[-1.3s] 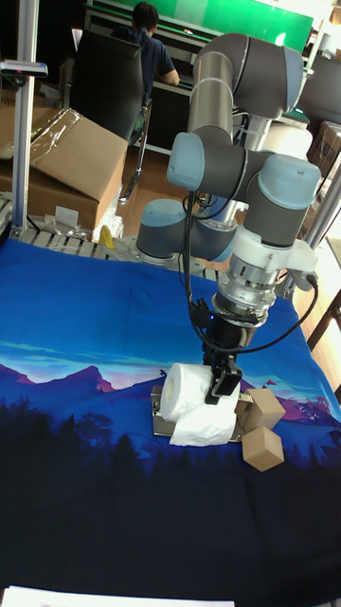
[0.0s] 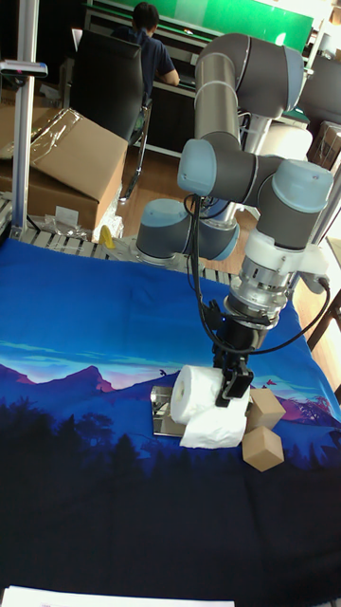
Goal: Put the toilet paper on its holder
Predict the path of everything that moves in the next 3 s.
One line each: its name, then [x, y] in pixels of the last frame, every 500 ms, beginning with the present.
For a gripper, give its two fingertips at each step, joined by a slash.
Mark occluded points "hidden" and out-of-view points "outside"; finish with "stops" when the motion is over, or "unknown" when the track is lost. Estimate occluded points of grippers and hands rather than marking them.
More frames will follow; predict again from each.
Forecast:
white toilet paper roll: [210, 398] [213, 402] stops
black two-finger gripper: [222, 405]/[214, 381] [228, 409]/[218, 383] [226, 407]/[216, 383] [210, 395]/[204, 379] [194, 382]/[192, 375] [171, 372]/[169, 369] [150, 365]/[144, 363]

